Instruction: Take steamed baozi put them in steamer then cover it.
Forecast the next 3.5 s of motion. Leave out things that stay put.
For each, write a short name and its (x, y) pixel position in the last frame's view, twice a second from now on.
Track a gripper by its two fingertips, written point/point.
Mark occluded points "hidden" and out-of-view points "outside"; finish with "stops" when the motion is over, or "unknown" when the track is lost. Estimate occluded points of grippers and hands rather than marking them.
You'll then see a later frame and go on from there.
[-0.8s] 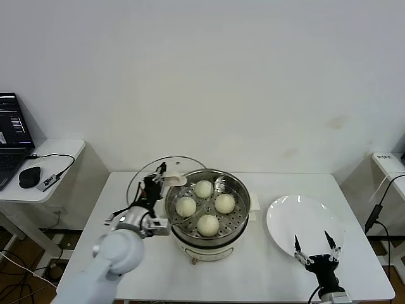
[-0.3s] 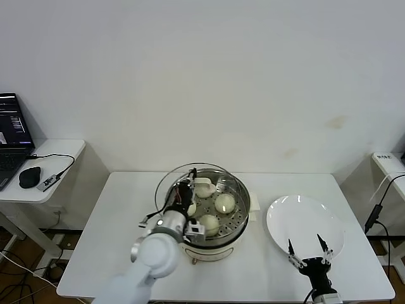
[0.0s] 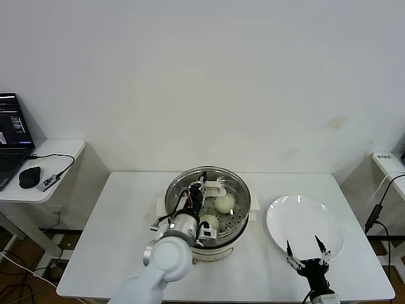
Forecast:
robot's left gripper: (207, 173)/(207, 175) (210, 174)/(210, 176) (209, 177)/(209, 179) (207, 177)/(207, 179) (208, 176)/(209, 180) (207, 173)/(209, 188) (194, 181)/(203, 201) (144, 207)/(173, 220)
robot's right gripper: (319, 239)/(291, 243) (317, 240)/(290, 244) (315, 240)/(289, 245) (315, 241)/(288, 245) (314, 241)/(287, 246) (313, 241)/(287, 246) (313, 242)/(287, 247) (309, 240)/(283, 246)

